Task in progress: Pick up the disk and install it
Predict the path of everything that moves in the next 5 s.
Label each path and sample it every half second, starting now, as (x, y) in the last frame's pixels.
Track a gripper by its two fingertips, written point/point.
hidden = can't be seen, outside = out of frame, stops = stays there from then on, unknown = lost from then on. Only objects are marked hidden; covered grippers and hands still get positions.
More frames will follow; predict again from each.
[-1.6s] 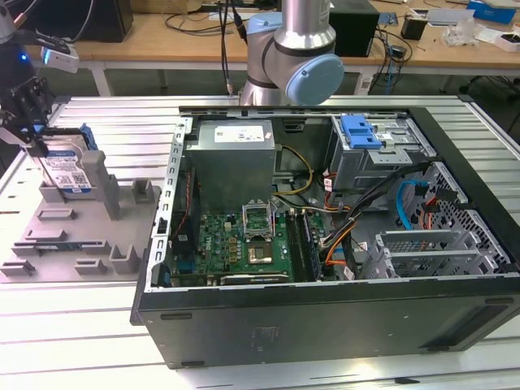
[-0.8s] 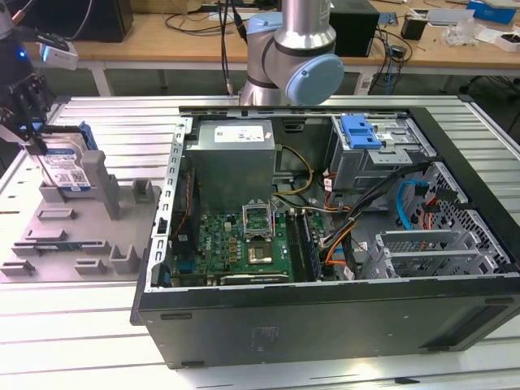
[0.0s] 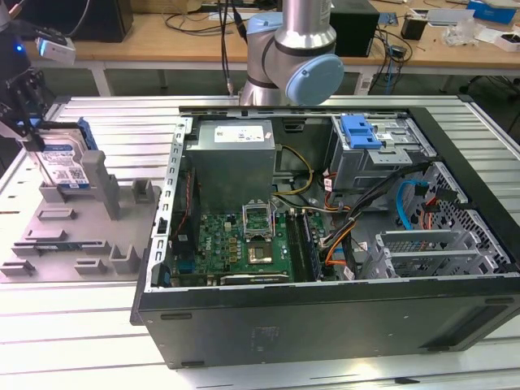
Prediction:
hard drive in blue caddy: (63, 158) (62, 154) (60, 151) (58, 148) (56, 144) (54, 140) (52, 136) (50, 131) (47, 126) (44, 120) (41, 115)
gripper: (43, 141)/(36, 152) (40, 137)/(33, 147) (39, 134)/(31, 144) (36, 130)/(29, 140) (34, 126)/(27, 137) (32, 122)/(24, 132) (30, 118)/(22, 128) (27, 113)/(19, 123) (24, 107)/(15, 117) (20, 99)/(11, 109) (16, 93)/(7, 103)

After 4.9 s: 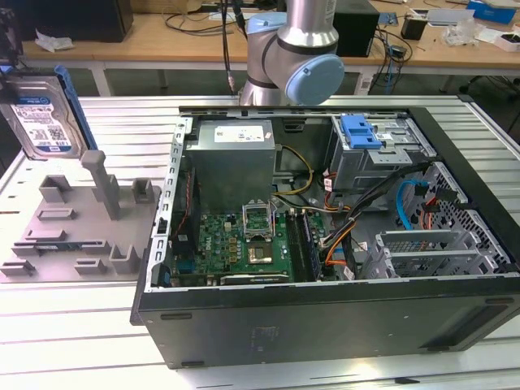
hard drive in blue caddy: (42, 116) (38, 109) (34, 101) (30, 93) (25, 83) (19, 72) (14, 61) (11, 55) stops
gripper: (17, 94)/(8, 104) (13, 87)/(3, 97) (9, 79)/outside (4, 70)/outside outside outside outside outside stops

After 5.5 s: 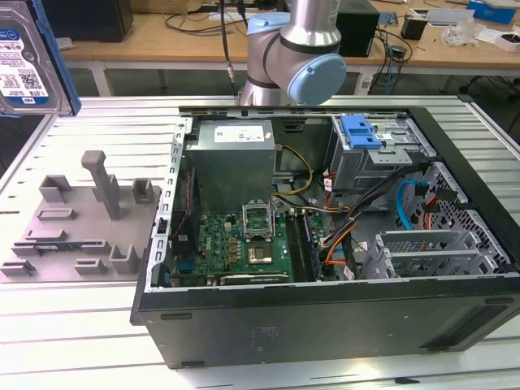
hard drive in blue caddy: (11, 56) (9, 58) (8, 61) (10, 65) (13, 69) (18, 74) (25, 80) (34, 86) (43, 92) (54, 99) (65, 105)
gripper: outside outside outside outside outside outside outside outside (6, 61)/outside (17, 67)/(2, 82) (26, 73)/(12, 88)

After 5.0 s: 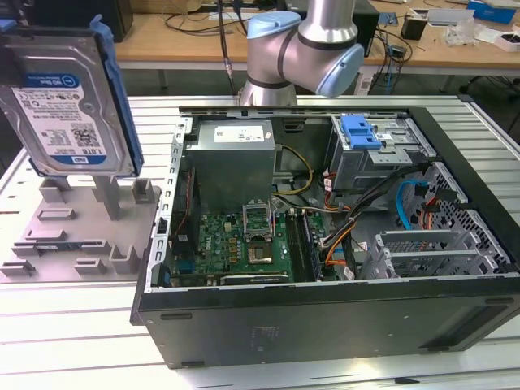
hard drive in blue caddy: (65, 105) (87, 111) (109, 117) (131, 124) (158, 130) (194, 136) (230, 142) (265, 147) (298, 152) (329, 156) (342, 158)
gripper: (26, 73)/(12, 88) (44, 79)/(29, 95) (78, 86)/(66, 103) (101, 90)/(91, 107) (132, 96)/(124, 114) (157, 101)/(151, 119) (198, 107)/(194, 127) (226, 111)/(225, 131) (262, 116)/(264, 137) (294, 120)/(298, 141) (301, 121)/(305, 142)

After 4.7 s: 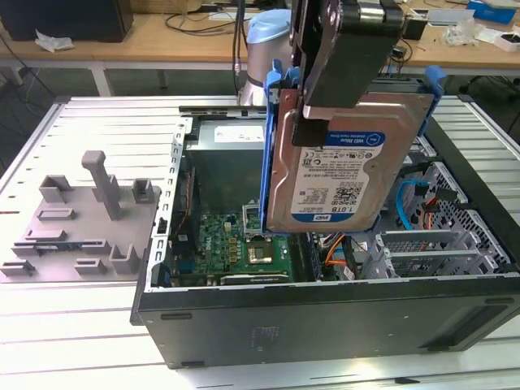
hard drive in blue caddy: (341, 158) (342, 158) (342, 158) (343, 158) (343, 158) (343, 158) (344, 158) (340, 151) (339, 147) (339, 145) (338, 142)
gripper: (300, 121)/(305, 142) (301, 121)/(306, 142) (301, 121)/(306, 142) (301, 121)/(306, 142) (302, 121)/(307, 142) (302, 121)/(307, 142) (302, 121)/(307, 142) (301, 115)/(305, 136) (300, 110)/(305, 130) stops

